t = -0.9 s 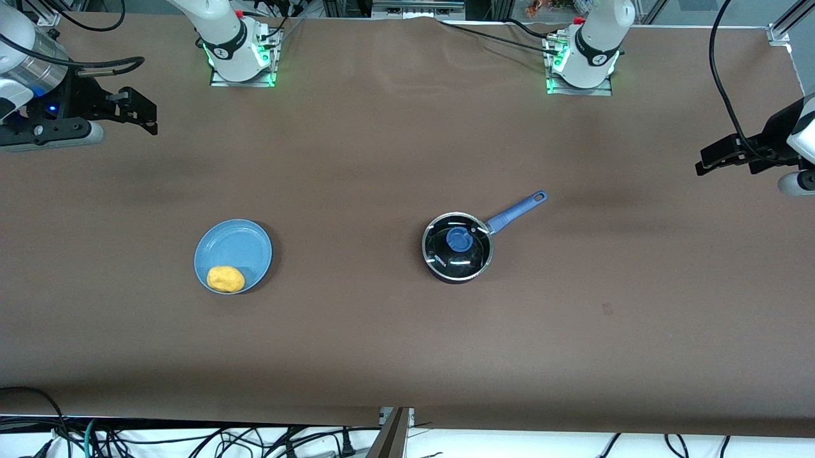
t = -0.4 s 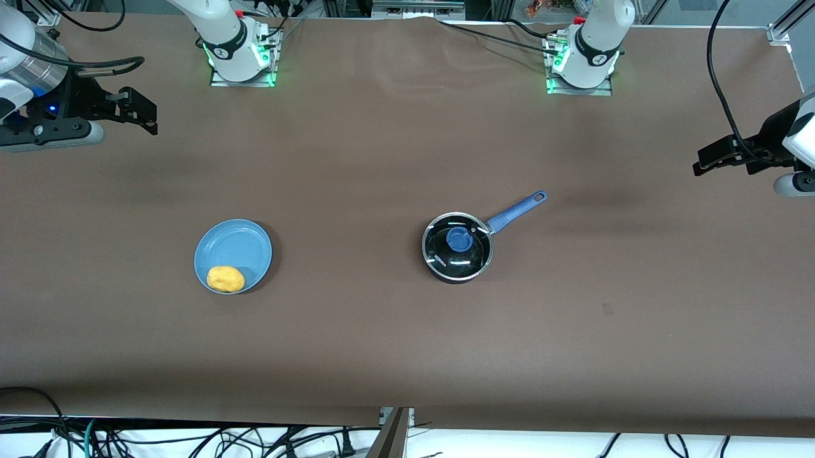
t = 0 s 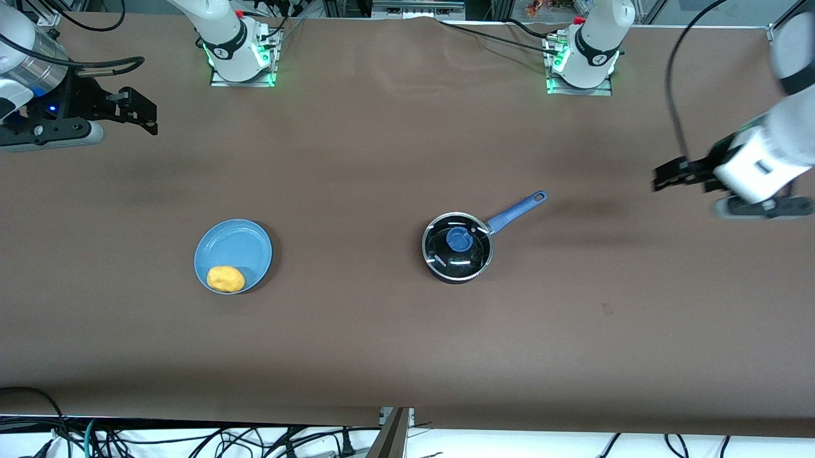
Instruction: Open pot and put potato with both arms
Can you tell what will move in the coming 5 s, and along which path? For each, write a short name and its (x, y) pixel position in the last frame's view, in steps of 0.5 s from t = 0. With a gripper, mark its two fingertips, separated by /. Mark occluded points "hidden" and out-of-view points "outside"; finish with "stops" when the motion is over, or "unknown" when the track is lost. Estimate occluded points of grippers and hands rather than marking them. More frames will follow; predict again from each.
glass lid with blue knob: (457, 246) (457, 246) (457, 246) (457, 246) (457, 246) (460, 247) (474, 253) (508, 258) (591, 259) (644, 260) (640, 259)
robot's left gripper: (657, 186)/(704, 186) (525, 232)/(565, 226) (456, 241)/(493, 234) (443, 241)/(478, 234) (440, 241)/(476, 235) (445, 242)/(471, 238) (449, 246)/(474, 242) (499, 258)/(527, 256) (612, 258)/(641, 263) (646, 254)/(672, 260) (636, 251)/(660, 255)
robot's right gripper: (100, 136)/(153, 131) (100, 136)/(153, 131) (100, 136)/(153, 131) (99, 137)/(152, 132) (99, 142)/(152, 137) (102, 149)/(154, 143) (94, 135)/(145, 131) (95, 134)/(146, 131) (118, 166)/(166, 162) (163, 204)/(202, 192) (200, 248)/(227, 224)

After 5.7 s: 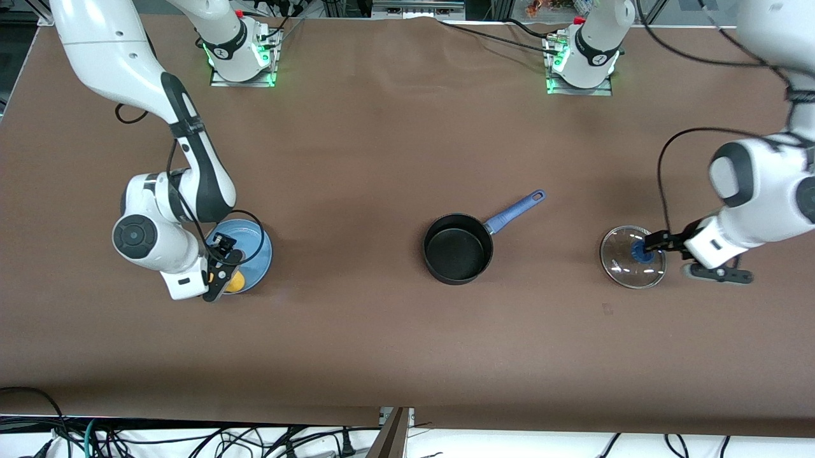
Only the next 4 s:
yellow potato: (225, 279) (228, 279) (248, 267) (319, 243) (410, 226) (457, 244) (471, 257) stops
robot's left gripper: (647, 250)/(683, 255) (695, 213)/(739, 217) (709, 183)/(759, 186) (698, 183)/(748, 188) (687, 180)/(738, 185) (692, 181)/(744, 186) stops
robot's right gripper: (210, 285)/(231, 255) (216, 287)/(234, 261) (233, 276)/(247, 257) (305, 240)/(325, 230) (406, 219)/(428, 219) (436, 218)/(462, 221) (395, 235)/(429, 238) (289, 232)/(324, 235) (166, 165)/(209, 164)

